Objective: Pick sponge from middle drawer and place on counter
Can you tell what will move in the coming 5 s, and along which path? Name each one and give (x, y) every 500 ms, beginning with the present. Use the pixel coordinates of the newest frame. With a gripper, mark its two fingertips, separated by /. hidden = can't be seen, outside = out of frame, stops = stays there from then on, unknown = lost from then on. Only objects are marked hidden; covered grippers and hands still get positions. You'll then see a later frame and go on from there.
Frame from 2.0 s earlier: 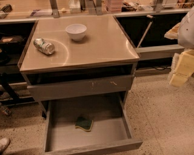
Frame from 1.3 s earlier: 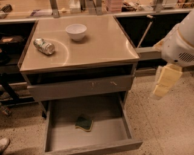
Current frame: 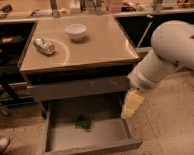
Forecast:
robot gripper with yellow fingers: (124, 117)/(128, 77) (111, 125)/(116, 89) (106, 127)/(111, 92) (102, 127)/(108, 95) (95, 125)/(102, 99) (88, 132)/(95, 106) (81, 138)/(89, 112) (81, 138)/(88, 113) (79, 138)/(87, 115) (80, 137)/(87, 115) (80, 137)/(87, 115)

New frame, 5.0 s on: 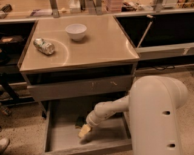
green and yellow sponge: (84, 124) (84, 124) (83, 124) (83, 125) (83, 125) (86, 125) (89, 125) (94, 120) (99, 110) (102, 94) (102, 88)
robot gripper with yellow fingers: (80, 137)/(87, 115) (80, 135)/(86, 116) (81, 131)/(85, 119) (81, 131)/(85, 121) (81, 131)/(85, 121) (84, 131)/(88, 121) (87, 130)/(91, 121) (92, 125)/(96, 116) (96, 115)/(101, 106) (98, 99)/(103, 89) (99, 93)/(104, 84)

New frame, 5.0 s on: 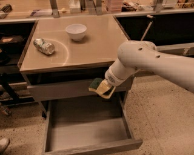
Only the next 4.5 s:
green and yellow sponge: (102, 88) (106, 85) (115, 75) (112, 63) (110, 51) (106, 44) (100, 45) (101, 45) stops
robot gripper with yellow fingers: (99, 93)/(104, 84) (102, 90)/(108, 80) (110, 80)/(116, 70) (108, 69)/(114, 59) (106, 57)/(111, 47) (102, 49)/(107, 40) (97, 50)/(102, 41) (97, 50)/(102, 40) stops

